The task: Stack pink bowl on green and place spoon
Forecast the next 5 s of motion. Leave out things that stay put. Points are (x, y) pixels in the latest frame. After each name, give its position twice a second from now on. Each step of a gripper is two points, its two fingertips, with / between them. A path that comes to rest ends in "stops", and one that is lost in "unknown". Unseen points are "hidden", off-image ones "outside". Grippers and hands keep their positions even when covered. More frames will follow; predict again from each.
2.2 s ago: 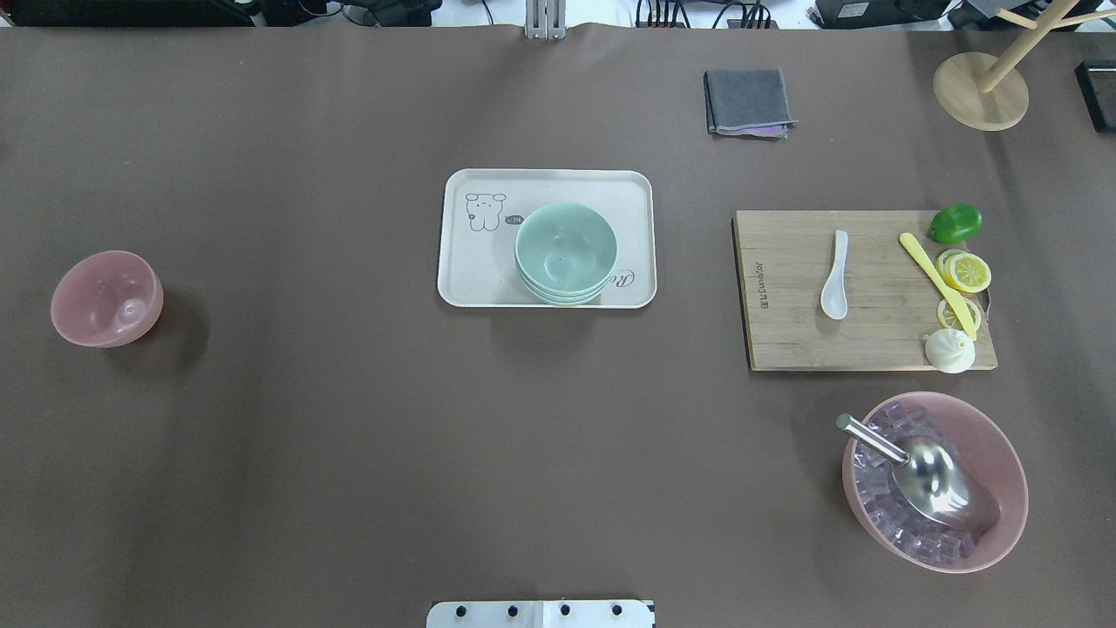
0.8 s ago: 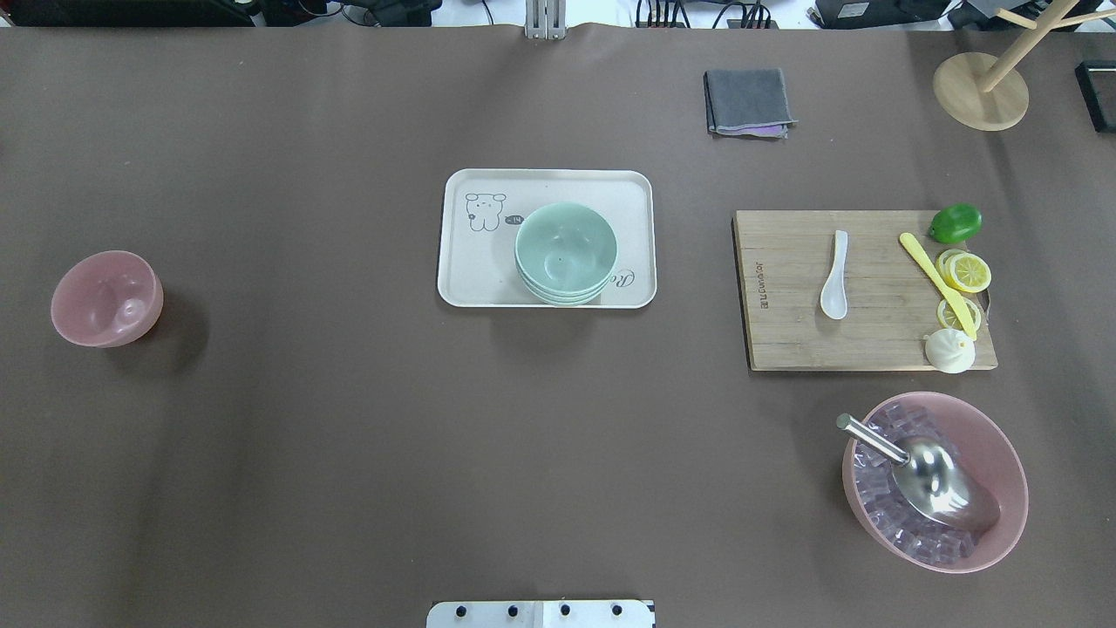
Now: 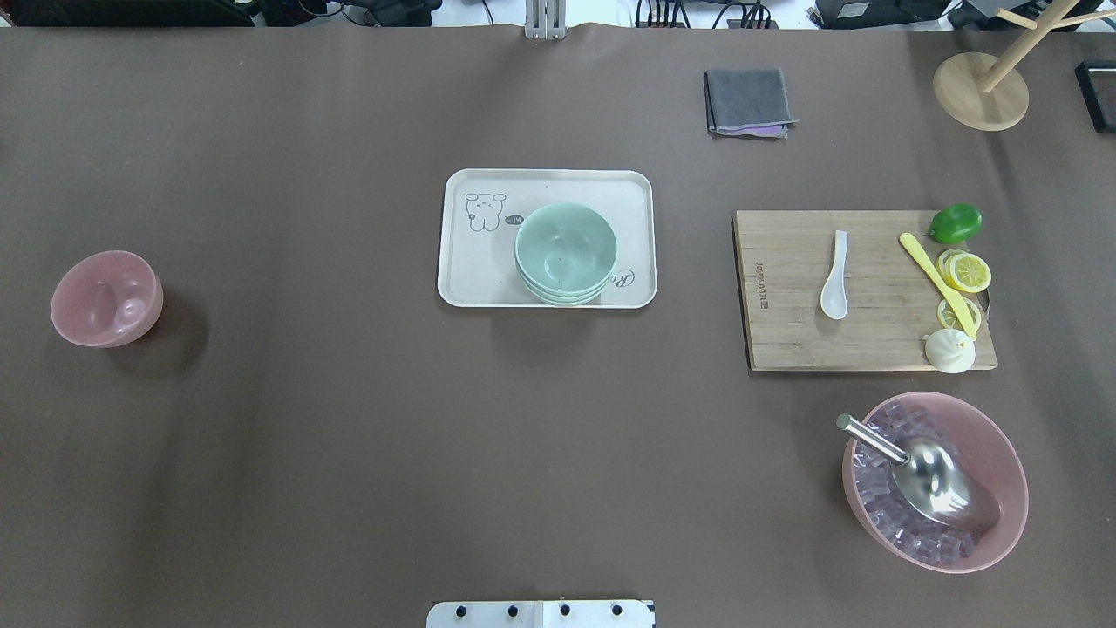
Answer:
small pink bowl: (106, 298) (106, 298) (106, 298) (106, 298) (106, 298) (106, 298) (106, 298) (133, 285) (203, 251) (281, 223) (392, 221)
robot's left gripper: outside outside outside outside/(15, 303) outside/(53, 299) (33, 300)/(80, 305) (49, 308)/(79, 311) (71, 309)/(76, 309) (118, 284)/(121, 285) (250, 222)/(252, 222) (402, 228)/(405, 228)
robot's right gripper: outside outside outside (1107, 240)/outside (1095, 241)/outside (1091, 244)/outside (1089, 245)/outside (1085, 247)/outside (1063, 238)/outside (965, 234)/(1022, 232) (866, 234)/(926, 238)

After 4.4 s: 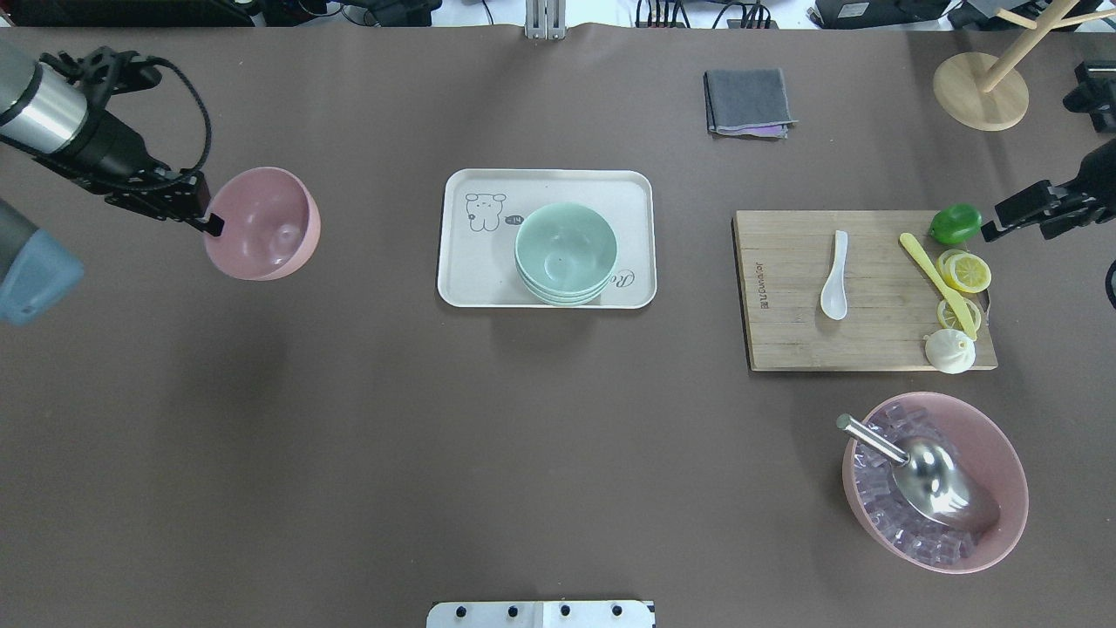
small pink bowl: (262, 223) (373, 222) (484, 220) (568, 235) (576, 237) (573, 239) stops
white ceramic spoon: (835, 279) (835, 279) (835, 279) (835, 279) (835, 279) (836, 281) (837, 282) (794, 257) (677, 233) (600, 230) (597, 232)
robot's left gripper: (221, 228)/(223, 228) (383, 226)/(386, 226) (478, 225)/(481, 225) (514, 239)/(517, 239) (523, 238)/(526, 238) (519, 235)/(524, 235) (490, 229)/(551, 230) (402, 217)/(469, 223) (164, 199)/(227, 216) (68, 198)/(129, 220) (60, 204)/(121, 225)
robot's right gripper: (986, 235)/(1043, 232) (881, 232)/(941, 235) (825, 242)/(886, 250) (825, 253)/(884, 263) (816, 265)/(873, 275) (816, 269)/(866, 279) (829, 273)/(843, 276) (791, 244)/(805, 248) (657, 213)/(672, 219) (579, 220)/(593, 227) (578, 212)/(606, 227)

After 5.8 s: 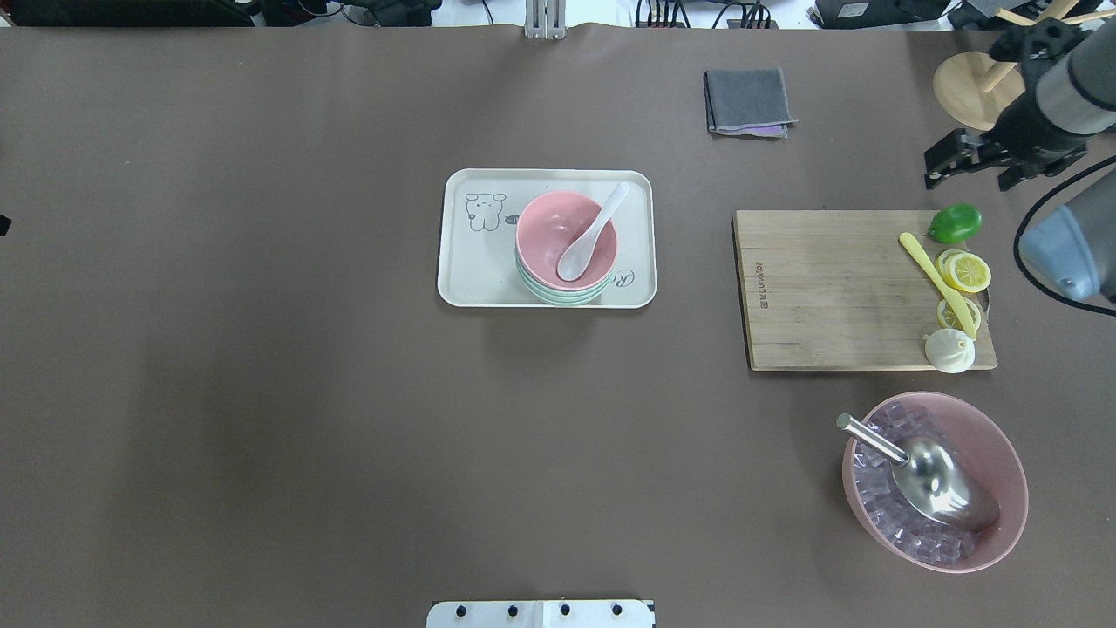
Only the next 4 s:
robot's left gripper: outside/(1, 229) outside outside outside outside outside outside outside outside
robot's right gripper: (931, 183)/(1000, 184) outside outside outside outside outside outside stops

